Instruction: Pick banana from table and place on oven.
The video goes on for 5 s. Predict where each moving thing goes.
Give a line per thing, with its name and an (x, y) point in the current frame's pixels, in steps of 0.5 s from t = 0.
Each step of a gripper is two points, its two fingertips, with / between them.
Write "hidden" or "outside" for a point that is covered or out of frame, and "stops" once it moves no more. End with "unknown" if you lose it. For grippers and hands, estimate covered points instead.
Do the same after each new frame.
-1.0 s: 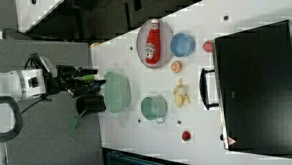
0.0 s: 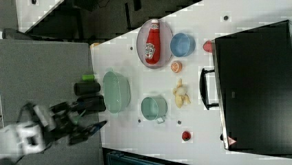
peeled plush banana: (181, 94) (181, 94) (181, 94) (181, 94) (182, 91) (179, 88) (170, 84) (167, 85) (163, 85) (168, 86) (207, 85)
black robot gripper: (90, 103)/(107, 121) (118, 100)/(133, 117) (146, 97)/(158, 112) (171, 95)/(181, 108) (174, 95)/(180, 103) (172, 93)/(176, 98) (163, 90)/(167, 94) (158, 90)/(162, 96) (154, 91)/(157, 98) (157, 92)/(161, 100) (195, 94)/(198, 101)

